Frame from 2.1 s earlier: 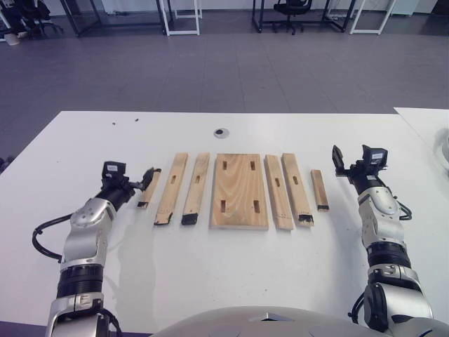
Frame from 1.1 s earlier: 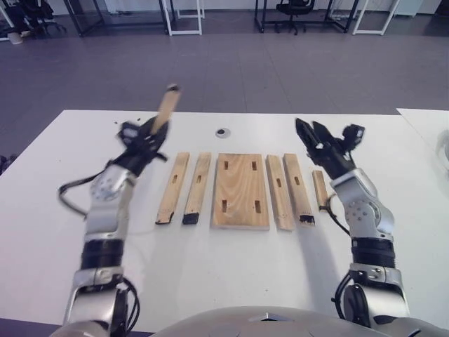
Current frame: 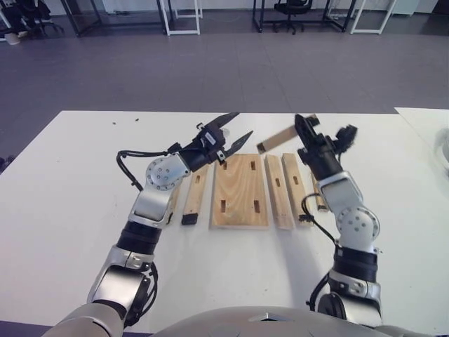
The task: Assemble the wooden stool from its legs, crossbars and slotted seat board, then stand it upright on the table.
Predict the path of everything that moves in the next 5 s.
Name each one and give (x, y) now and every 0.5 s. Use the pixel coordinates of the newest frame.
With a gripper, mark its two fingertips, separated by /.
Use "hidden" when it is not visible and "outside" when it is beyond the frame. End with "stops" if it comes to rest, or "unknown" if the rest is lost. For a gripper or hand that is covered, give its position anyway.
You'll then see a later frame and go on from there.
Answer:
short wooden crossbar with two taped ends: (288, 134) (298, 170) (293, 167) (297, 167) (300, 166) (299, 166) (296, 166) (276, 133) (259, 143) (242, 143) (216, 157)
plain wooden leg: (279, 192) (278, 192) (282, 192) (292, 192) (293, 190) (293, 190) (294, 188) (260, 148) (243, 156) (222, 154) (190, 165)
wooden leg with torn black tape: (297, 190) (296, 190) (299, 190) (305, 190) (306, 189) (308, 188) (313, 186) stops
short wooden crossbar with one taped end: (320, 190) hidden hidden hidden (322, 190) (324, 189) (329, 188) stops
left gripper: (239, 112)/(253, 131) (200, 115)/(222, 132) (198, 118)/(221, 134) (195, 121)/(219, 137) (195, 119)/(218, 136) (196, 121)/(219, 137) (196, 122)/(220, 138) (218, 136)/(224, 135) (222, 126)/(227, 120) (203, 132)/(208, 126) (174, 144)/(178, 138)
right gripper: (296, 114)/(304, 118) (304, 154)/(311, 156) (292, 150)/(300, 151) (289, 162)/(299, 160) (280, 189)/(303, 183) (279, 197)/(305, 189) (288, 197)/(307, 191) (264, 166)/(279, 155) (249, 176)/(263, 162) (252, 182)/(266, 166) (262, 202)/(276, 184)

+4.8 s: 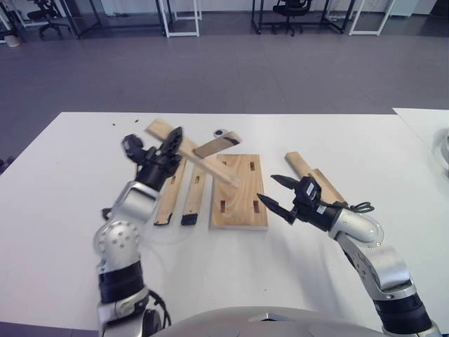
short wooden crossbar with two taped ends: (217, 145) (214, 176) (218, 173) (219, 172) (229, 180) (245, 183) (261, 187) (270, 189) stops
wooden leg with wide black tape: (196, 189) (196, 190) (196, 190) (194, 189) (196, 189) (194, 189) (193, 188) (199, 174) (216, 138) (245, 85) (259, 78)
slotted wooden seat board: (239, 192) (239, 192) (236, 192) (229, 190) (232, 191) (242, 193) (252, 195) (258, 197) stops
plain wooden leg: (194, 154) (184, 182) (183, 176) (182, 171) (194, 171) (208, 175) (222, 180) (230, 183) stops
left gripper: (176, 133)/(181, 127) (170, 159)/(175, 155) (171, 155)/(177, 150) (171, 151)/(180, 148) (185, 150)/(199, 149) (186, 156)/(202, 158) (186, 162)/(206, 167) (191, 159)/(211, 166) (202, 143)/(219, 150) (219, 101)/(238, 112) (229, 91)/(245, 109)
right gripper: (257, 194)/(271, 176) (271, 214)/(283, 197) (263, 216)/(274, 198) (252, 215)/(262, 198) (254, 204)/(267, 189) (274, 181)/(290, 168) (295, 158)/(314, 147) (304, 138)/(325, 130) (296, 122)/(316, 117) (287, 48)/(302, 50) (279, 35)/(291, 40)

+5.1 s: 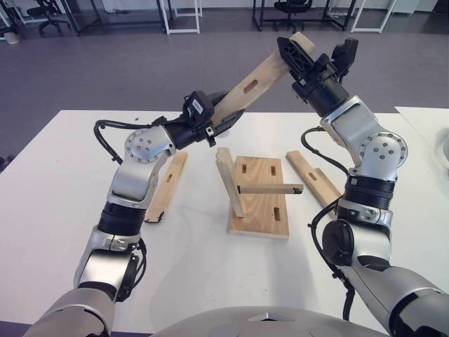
short wooden crossbar with two taped ends: (270, 189) (268, 189) (271, 190) (292, 185) (291, 183) (287, 179) (284, 179) (281, 176) (277, 170) (265, 167) (238, 173)
wooden leg with wide black tape: (261, 80) (319, 195) (336, 194) (335, 181) (330, 177) (326, 173) (321, 173) (319, 171) (315, 167) (300, 169) (257, 188)
slotted wooden seat board: (258, 197) (257, 198) (258, 198) (273, 194) (275, 190) (274, 187) (271, 187) (270, 184) (270, 179) (265, 178) (258, 192)
plain wooden leg: (230, 183) (229, 183) (232, 183) (255, 184) (258, 178) (255, 174) (251, 173) (249, 168) (245, 159) (236, 152) (219, 151)
left gripper: (230, 92)/(245, 110) (184, 157)/(208, 173) (199, 166)/(224, 181) (224, 171)/(250, 186) (228, 170)/(254, 182) (216, 161)/(242, 172) (218, 145)/(245, 159) (250, 129)/(275, 142) (251, 112)/(276, 124) (208, 103)/(233, 114) (156, 135)/(180, 150)
right gripper: (278, 38)/(289, 42) (346, 168)/(354, 172) (361, 166)/(370, 171) (346, 150)/(356, 154) (315, 165)/(337, 164) (308, 158)/(332, 155) (311, 128)/(332, 122) (308, 105)/(326, 100) (311, 100)/(328, 98) (295, 123)/(310, 119) (278, 165)/(293, 155)

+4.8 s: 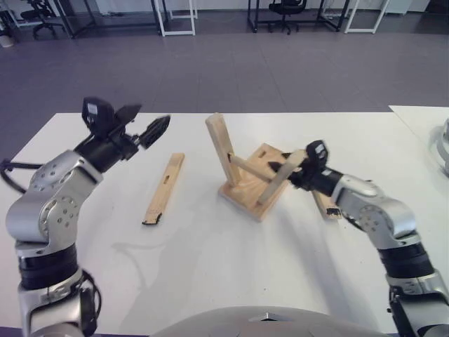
short wooden crossbar with two taped ends: (251, 168) (218, 180) (209, 166) (227, 157) (243, 150) (247, 150) stops
wooden leg with wide black tape: (281, 177) (221, 206) (187, 179) (201, 160) (213, 144) (217, 145) stops
slotted wooden seat board: (260, 181) (255, 208) (241, 211) (240, 210) (240, 209) (245, 210) stops
plain wooden leg: (224, 150) (211, 154) (224, 142) (251, 143) (272, 144) (277, 145) stops
short wooden crossbar with one taped end: (332, 187) (335, 188) (334, 187) (334, 187) (334, 188) (335, 188) (335, 187) (326, 133) (287, 63) (252, 72) (184, 123)
left gripper: (141, 105)/(170, 116) (180, 179)/(196, 201) (206, 162)/(224, 182) (202, 164)/(220, 183) (200, 169)/(216, 189) (204, 186)/(218, 211) (205, 167)/(220, 187) (217, 80)/(234, 84) (235, 32)/(246, 29) (238, 41)/(247, 38) (177, 105)/(182, 101)
right gripper: (268, 163)/(282, 154) (293, 169)/(309, 156) (287, 229)/(293, 209) (275, 211)/(283, 193) (280, 192)/(293, 179) (336, 178)/(356, 176) (325, 189)/(341, 186) (319, 141)/(336, 138) (282, 79)/(300, 69) (249, 90)/(265, 73) (267, 136)/(283, 122)

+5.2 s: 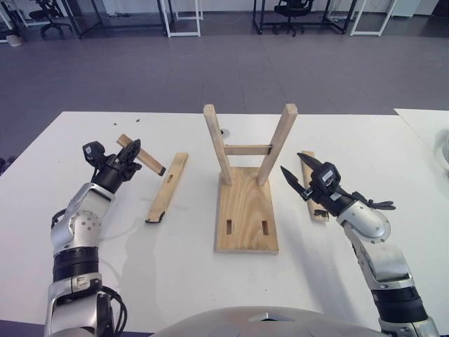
wooden leg with thin black tape: (168, 187) (168, 187) (170, 187) (168, 189) (160, 189) (161, 189) (161, 189) (147, 147) (147, 98) (213, 73) (247, 118)
short wooden crossbar with one taped end: (142, 155) (145, 163) (145, 154) (151, 165) (154, 164) (154, 164) (155, 164) (124, 125) (108, 76) (173, 44) (217, 95)
left gripper: (135, 143)/(140, 139) (138, 152)/(143, 148) (138, 143)/(143, 139) (142, 154)/(148, 150) (150, 153)/(158, 151) (150, 169)/(162, 171) (151, 186)/(167, 191) (134, 156)/(151, 161) (128, 116)/(147, 122) (180, 92)/(202, 107) (196, 129)/(214, 147)
right gripper: (281, 166)/(297, 153) (281, 172)/(297, 160) (280, 171)/(295, 160) (279, 173)/(294, 161) (279, 173)/(294, 161) (278, 171)/(294, 160) (278, 169)/(294, 158) (277, 126)/(293, 120) (268, 68)/(282, 68) (236, 14)/(249, 19) (259, 70)/(270, 75)

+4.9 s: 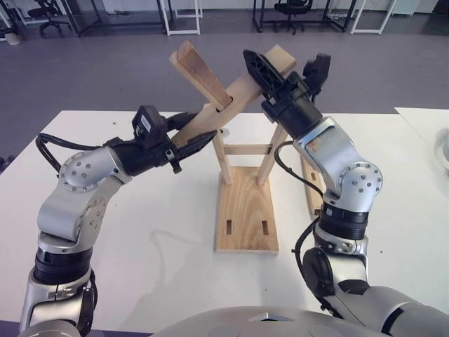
short wooden crossbar with two taped ends: (247, 150) (247, 151) (255, 147) (252, 145) (250, 144) (250, 144) (249, 143) (249, 142) (250, 143) (250, 143) (242, 141)
wooden leg with thin black tape: (233, 100) (305, 186) (323, 186) (318, 180) (315, 179) (315, 179) (314, 179) (315, 179) (316, 179) (316, 179) (288, 184)
wooden leg with wide black tape: (217, 144) (218, 146) (227, 145) (224, 145) (222, 144) (223, 144) (221, 143) (221, 143) (222, 143) (222, 143) (214, 139)
slotted wooden seat board: (246, 210) (246, 210) (262, 205) (264, 204) (262, 202) (262, 202) (261, 201) (261, 201) (262, 201) (262, 201) (245, 199)
plain wooden leg: (277, 144) (277, 146) (281, 139) (278, 135) (275, 133) (275, 133) (275, 132) (275, 132) (276, 132) (276, 132) (269, 135)
wooden leg with torn black tape: (314, 185) (313, 187) (313, 187) (313, 186) (313, 186) (317, 183) (335, 69) (274, 7) (252, 6) (172, 40) (181, 152)
short wooden crossbar with one taped end: (201, 76) (278, 171) (287, 188) (279, 191) (277, 190) (277, 190) (276, 189) (277, 189) (277, 190) (278, 190) (248, 188)
left gripper: (199, 113)/(217, 131) (185, 192)/(201, 211) (210, 203)/(228, 223) (214, 202)/(231, 222) (198, 181)/(217, 197) (183, 145)/(206, 157) (190, 40)/(206, 43) (201, 0)/(215, 0) (208, 0)/(220, 0) (112, 0)/(125, 0) (157, 123)/(165, 119)
right gripper: (244, 50)/(256, 55) (318, 149)/(327, 154) (323, 153)/(334, 154) (314, 130)/(330, 128) (312, 168)/(330, 164) (314, 191)/(333, 186) (328, 98)/(355, 89) (272, 41)/(301, 16) (254, 44)/(281, 16) (347, 44)/(386, 31) (285, 183)/(304, 165)

